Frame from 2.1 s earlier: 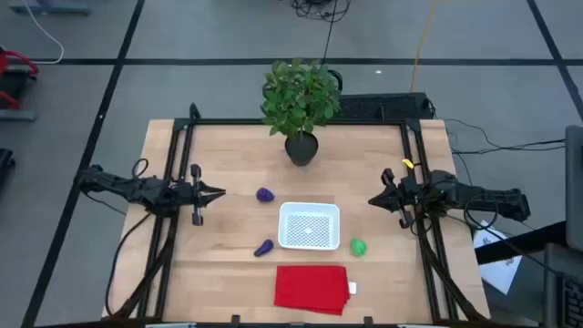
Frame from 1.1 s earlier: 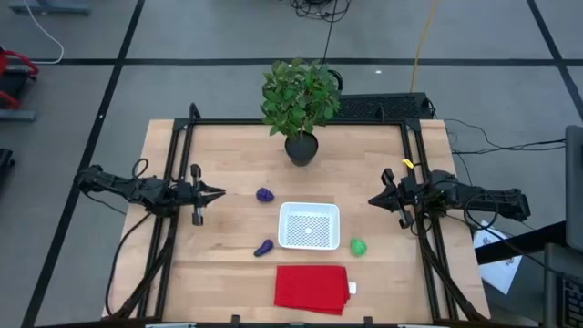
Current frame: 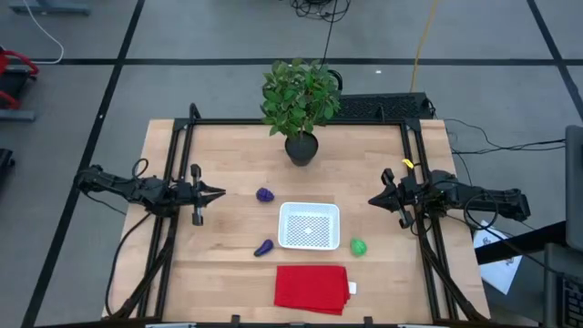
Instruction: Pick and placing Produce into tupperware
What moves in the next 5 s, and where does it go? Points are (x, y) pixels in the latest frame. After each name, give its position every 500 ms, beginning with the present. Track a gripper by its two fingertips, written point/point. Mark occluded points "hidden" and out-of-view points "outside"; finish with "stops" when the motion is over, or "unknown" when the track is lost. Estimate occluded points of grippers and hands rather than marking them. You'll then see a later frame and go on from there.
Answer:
robot's left gripper: (225, 191)/(225, 193) (225, 191)/(225, 193) (225, 191)/(225, 193) (225, 191)/(225, 193) (224, 187)/(225, 189) (223, 175)/(224, 177) (228, 167)/(229, 169) (233, 161)/(234, 163) (238, 162)/(238, 164) (243, 157)/(243, 159) (257, 163)/(257, 164)

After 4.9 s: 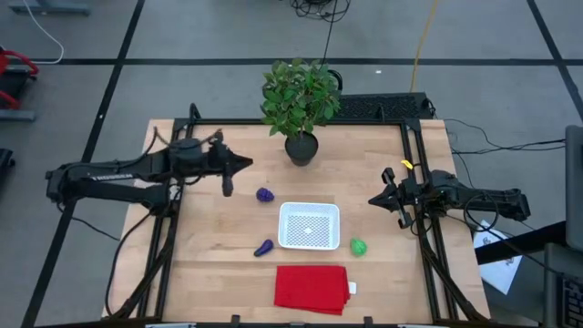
robot's left gripper: (253, 160)/(254, 162) (267, 165)/(267, 167) (272, 170)/(272, 172) (270, 171)/(270, 176) (266, 169)/(266, 186) (262, 177)/(262, 194) (265, 179)/(265, 197) (267, 187)/(264, 206) stops

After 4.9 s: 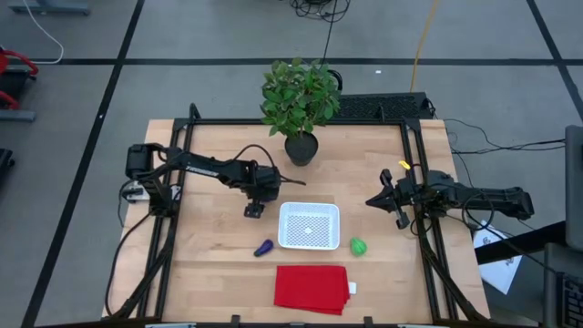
purple toy grapes: hidden hidden hidden (266, 186) (265, 184) (265, 182) (271, 183) (280, 187) (290, 191) (310, 201) (317, 205)
robot's left gripper: (268, 189)/(264, 206) (266, 191)/(264, 202) (269, 185)/(267, 198) (268, 180)/(267, 194) (268, 179)/(266, 192) (268, 173)/(266, 188) (269, 173)/(268, 188) (283, 177)/(283, 192) (294, 185)/(293, 201) (314, 193)/(311, 209) (324, 199)/(321, 214)

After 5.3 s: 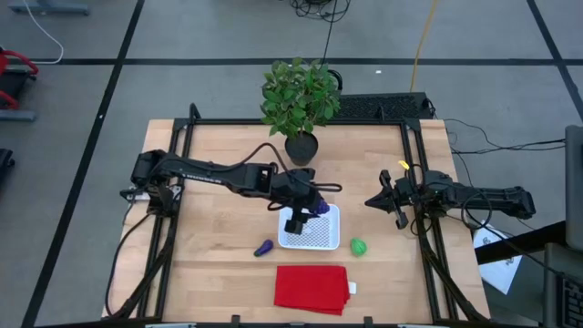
robot's left gripper: (323, 200)/(319, 215) (317, 211)/(312, 225) (315, 215)/(307, 227) (315, 214)/(306, 225) (316, 221)/(304, 229) (319, 222)/(307, 228) (319, 222)/(306, 229) (319, 220)/(309, 229) (316, 221)/(305, 230) (312, 222)/(301, 231) (309, 223)/(299, 232)

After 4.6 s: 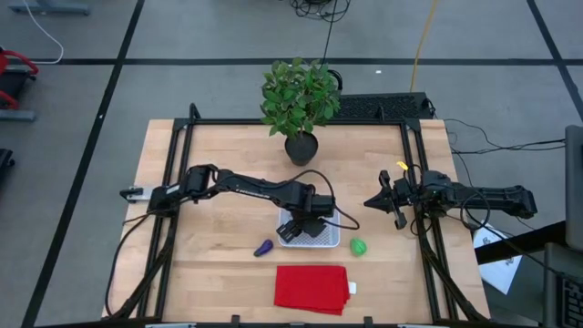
robot's left gripper: (312, 222)/(302, 231) (307, 223)/(297, 232) (305, 223)/(296, 232) (307, 223)/(297, 232) (307, 224)/(297, 233) (307, 224)/(298, 233) (309, 221)/(296, 235) (313, 214)/(301, 229) (311, 218)/(308, 223) (312, 219)/(311, 220) (311, 190)/(311, 190)

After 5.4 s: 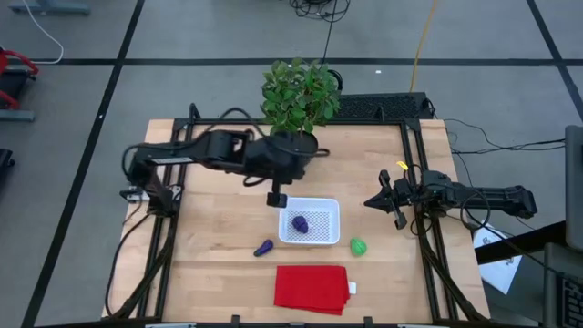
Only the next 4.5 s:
robot's left gripper: (304, 170)/(304, 170) (298, 174)/(298, 174) (263, 157)/(263, 157) (249, 183)/(249, 183) (236, 180)/(236, 180) (237, 195)/(237, 195) stops

